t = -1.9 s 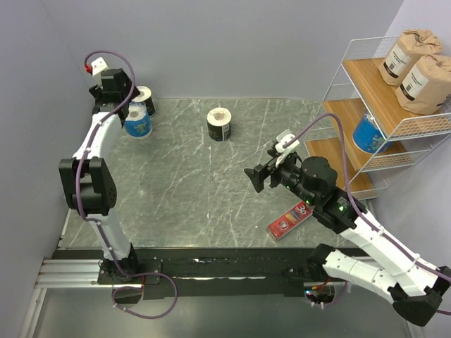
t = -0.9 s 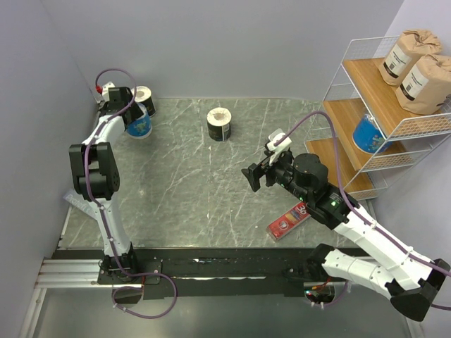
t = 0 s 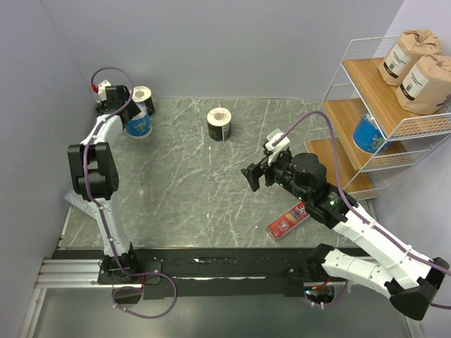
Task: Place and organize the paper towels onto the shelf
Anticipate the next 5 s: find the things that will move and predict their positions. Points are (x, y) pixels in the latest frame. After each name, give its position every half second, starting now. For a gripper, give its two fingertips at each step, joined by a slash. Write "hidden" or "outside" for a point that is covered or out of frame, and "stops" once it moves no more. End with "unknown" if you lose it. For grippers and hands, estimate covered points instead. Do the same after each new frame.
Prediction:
blue-wrapped paper roll: (138, 122) (139, 122) (155, 138) (193, 163) (197, 165) (197, 165) (198, 166) (202, 167) (205, 168) stops
robot's left gripper: (118, 122)/(133, 111) (122, 124)/(135, 116) (139, 139)/(152, 132) (170, 155)/(188, 150) (157, 158)/(173, 150) (165, 167)/(179, 158) (169, 169)/(182, 160) (173, 173)/(186, 164) (170, 176)/(186, 167) (148, 147)/(170, 136) (119, 168)/(144, 157)
robot's right gripper: (242, 169)/(263, 152) (242, 168)/(262, 152) (244, 167)/(266, 151) (248, 180)/(269, 166) (233, 176)/(243, 172) (222, 163)/(228, 163) (215, 166)/(220, 166) (216, 170)/(220, 171) (223, 169)/(230, 170) (214, 158)/(227, 152) (186, 163)/(198, 151)

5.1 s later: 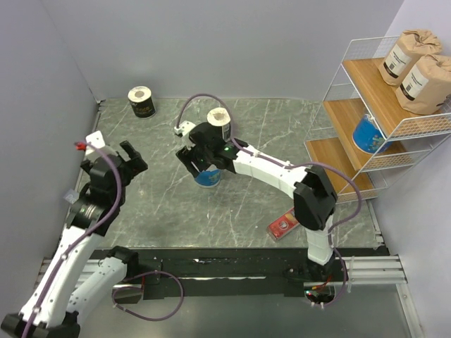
blue-wrapped paper roll: (206, 168) (208, 168) (214, 165) (239, 145) (311, 108) (332, 96) (337, 94) (342, 94) (345, 97) stops
robot's right gripper: (189, 170)/(201, 157) (194, 177)/(205, 165) (200, 174)/(207, 166) (228, 155)/(235, 146) (293, 115)/(303, 108) (311, 104)/(322, 98) (317, 102)/(327, 95) (320, 100)/(335, 90) (323, 95)/(341, 83) (312, 89)/(327, 78) (319, 94)/(326, 89)

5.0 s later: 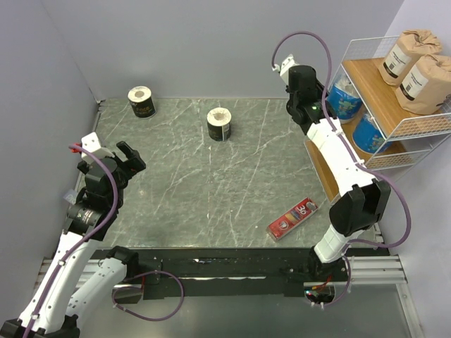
black-wrapped paper roll: (219, 124) (219, 124) (219, 124) (219, 124) (219, 124) (219, 124) (219, 124) (219, 124) (224, 130) (254, 163) (266, 175)
robot's right gripper: (318, 94)/(325, 89) (331, 98)/(338, 93) (332, 99)/(338, 95) (287, 100)/(297, 94) (227, 107)/(247, 102) (223, 105)/(241, 110) (221, 116)/(237, 123) (221, 119)/(234, 125) (228, 125)/(236, 127) (260, 160)/(269, 160) (274, 167)/(289, 168)

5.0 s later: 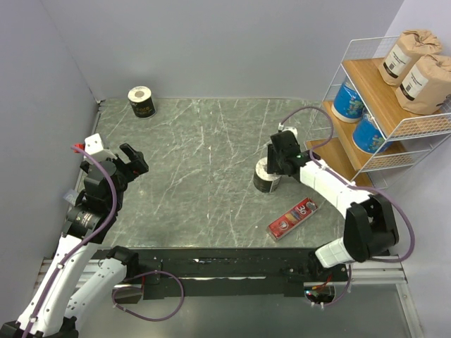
black-wrapped paper roll: (266, 175) (266, 175) (267, 175) (268, 175) (288, 167) hidden hidden (333, 169) (333, 169) hidden hidden
robot's right gripper: (273, 168)/(288, 168) (259, 163)/(275, 159) (254, 173)/(267, 168) (257, 174)/(267, 170) (277, 166)/(284, 163) (316, 156)/(323, 154) (326, 162)/(336, 160) (321, 159)/(333, 157) (317, 152)/(323, 149) (323, 159)/(329, 156) (330, 167)/(335, 165)

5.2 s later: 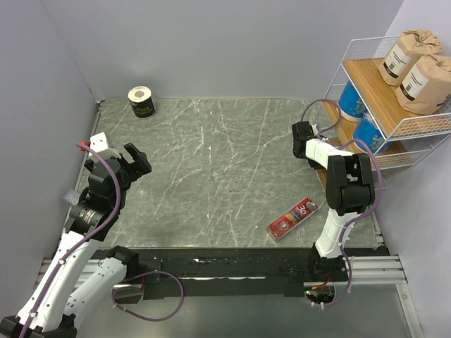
black-wrapped paper roll: (142, 101) (142, 101) (142, 101) (142, 101) (142, 101) (142, 101) (142, 101) (142, 102) (145, 104) (167, 119) (221, 157)
robot's left gripper: (118, 164)/(144, 154) (119, 164)/(145, 154) (116, 149)/(139, 136) (113, 115)/(130, 101) (124, 119)/(137, 105) (126, 110)/(138, 97) (127, 108)/(139, 95) (127, 106)/(139, 94) (132, 104)/(139, 96) (155, 118)/(163, 111) (210, 153)/(220, 150)
robot's right gripper: (330, 167)/(335, 165) (304, 164)/(311, 161) (244, 169)/(265, 157) (230, 185)/(249, 171) (227, 186)/(245, 171) (227, 186)/(245, 171) (227, 185)/(245, 170) (228, 185)/(246, 170) (228, 185)/(246, 170) (233, 184)/(253, 169) (250, 186)/(271, 174)

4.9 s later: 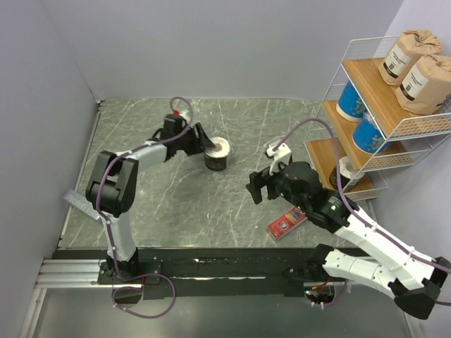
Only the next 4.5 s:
black-wrapped paper roll: (216, 154) (230, 164) (233, 167) (233, 167) (233, 167) (233, 167) (267, 155) (304, 151) (321, 149) (327, 149)
robot's left gripper: (204, 150)/(214, 146) (214, 148)/(230, 144) (167, 136)/(189, 132) (143, 152)/(167, 150) stops
robot's right gripper: (247, 185)/(269, 172) (255, 191)/(277, 181) (237, 182)/(257, 172) (218, 164)/(234, 158) (219, 164)/(233, 158) (224, 168)/(232, 164) (256, 158)/(263, 153) (295, 153)/(303, 149) (310, 151)/(318, 147) (315, 152)/(326, 146)

